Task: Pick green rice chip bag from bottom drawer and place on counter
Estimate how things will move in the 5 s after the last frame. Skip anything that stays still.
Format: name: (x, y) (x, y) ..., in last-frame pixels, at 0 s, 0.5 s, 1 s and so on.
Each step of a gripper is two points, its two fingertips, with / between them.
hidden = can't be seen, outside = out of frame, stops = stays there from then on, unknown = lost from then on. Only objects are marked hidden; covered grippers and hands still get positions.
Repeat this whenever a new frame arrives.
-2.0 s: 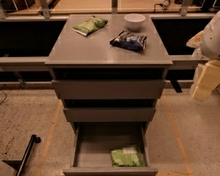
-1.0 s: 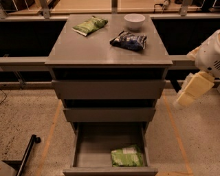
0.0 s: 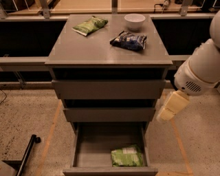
robot gripper: (160, 120)/(176, 76) (144, 130)/(163, 94) (127, 138)/(146, 107) (126, 137)/(147, 110) (121, 135)/(145, 114) (116, 133)/(141, 118) (114, 134)/(139, 123) (110, 135)/(137, 128) (107, 137)/(135, 133) (106, 141)/(134, 139) (106, 142)/(133, 140)

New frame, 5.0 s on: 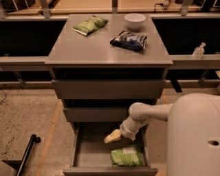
robot gripper: (106, 142)/(133, 140) (106, 141)/(133, 141) (107, 141)/(133, 142) (107, 142)/(133, 144) (106, 143)/(132, 145) (105, 145)/(130, 149) (105, 146)/(129, 153) (105, 147)/(129, 155) (104, 148)/(128, 156) (105, 150)/(128, 157) (108, 153)/(126, 158)

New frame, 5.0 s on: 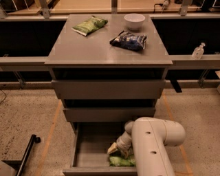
green rice chip bag: (125, 158) (111, 158) (110, 158) (110, 158) (110, 158) (110, 158) (110, 158) (110, 158) (110, 158) (106, 158) (102, 157)
robot gripper: (108, 153)/(126, 158) (110, 156)/(115, 158) (111, 157)/(114, 158) (112, 157)/(114, 158) (109, 154)/(117, 156) (105, 150)/(121, 153) (98, 144)/(124, 148) (100, 147)/(125, 154) (102, 150)/(125, 158) (106, 153)/(123, 159) (108, 155)/(119, 160)

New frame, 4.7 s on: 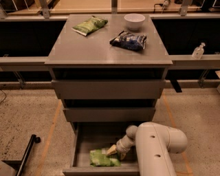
green rice chip bag: (105, 157) (101, 157) (97, 157) (97, 157) (97, 157) (98, 157) (98, 157) (98, 158) (95, 158) (92, 158) (89, 158)
robot gripper: (107, 154)/(122, 159) (109, 156)/(117, 160) (110, 158)/(112, 160) (109, 158)/(111, 159) (104, 155)/(110, 158) (97, 151)/(110, 156) (89, 150)/(112, 155) (89, 152)/(113, 156) (90, 155)/(109, 157) (92, 156)/(105, 158) (94, 157)/(100, 158)

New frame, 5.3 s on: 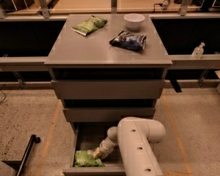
green rice chip bag: (89, 158) (91, 155) (95, 151) (100, 150) (106, 149) (115, 140) (123, 127) (125, 115) (123, 113) (121, 106) (112, 90)
robot gripper: (94, 157)/(100, 158) (97, 154)/(103, 156) (102, 151)/(106, 152) (108, 149)/(112, 151) (115, 147)/(121, 150) (125, 139)/(129, 141) (133, 125)/(137, 128) (135, 113)/(139, 115) (134, 111)/(138, 113) (133, 103)/(137, 105) (124, 82)/(129, 84)

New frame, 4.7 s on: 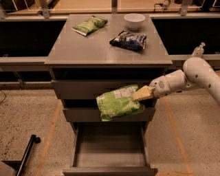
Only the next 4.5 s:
green rice chip bag: (120, 102) (109, 84) (105, 72) (105, 62) (104, 52) (109, 36) (110, 29) (110, 32) (109, 43) (108, 43)
robot gripper: (132, 98)/(137, 100) (120, 74)/(125, 76) (115, 59)/(119, 62) (113, 49)/(117, 51) (111, 39)/(115, 41) (116, 23)/(120, 25) (118, 18)/(122, 20) (116, 18)/(121, 20) (111, 20)/(120, 19) (105, 20)/(124, 18)

